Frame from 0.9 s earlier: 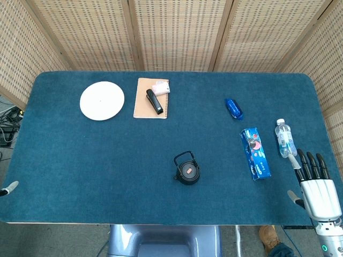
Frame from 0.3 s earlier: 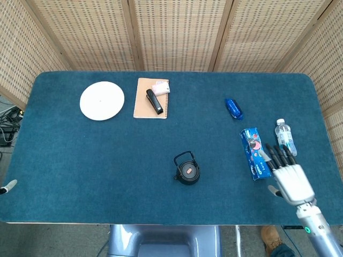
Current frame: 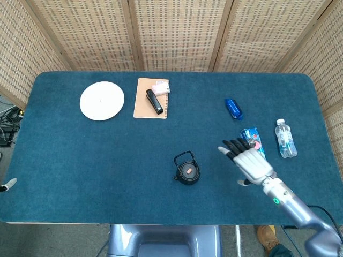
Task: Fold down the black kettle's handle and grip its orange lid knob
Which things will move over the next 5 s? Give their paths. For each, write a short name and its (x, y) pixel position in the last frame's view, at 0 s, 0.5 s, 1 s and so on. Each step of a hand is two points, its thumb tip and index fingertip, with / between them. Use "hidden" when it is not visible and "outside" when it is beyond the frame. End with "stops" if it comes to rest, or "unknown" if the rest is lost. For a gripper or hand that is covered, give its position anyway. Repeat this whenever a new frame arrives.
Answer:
black kettle: (188, 170) (188, 170) (188, 170) (188, 170) (192, 174) (193, 178) (193, 178) (193, 178) (193, 179) stops
right robot hand: (238, 182)/(219, 148) (202, 177)/(181, 145) (189, 180)/(171, 152) (190, 180)/(174, 156) (201, 184)/(187, 162) (218, 195)/(201, 172) (216, 205)/(197, 183) (213, 208)/(196, 188) (212, 210)/(195, 191) (211, 210)/(197, 193) (206, 206)/(194, 191)

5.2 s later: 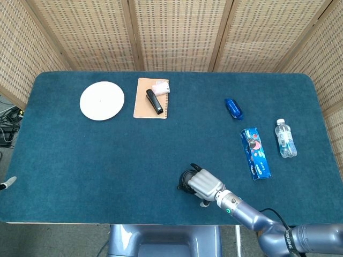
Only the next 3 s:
black kettle: (191, 182) (184, 192) (181, 190) (177, 194) (179, 190) (179, 183) (178, 177)
right robot hand: (202, 205)/(192, 190) (178, 208)/(191, 193) (170, 205)/(188, 192) (168, 202)/(185, 195) (174, 190)/(184, 193) (172, 183)/(182, 186) (170, 175)/(180, 179)

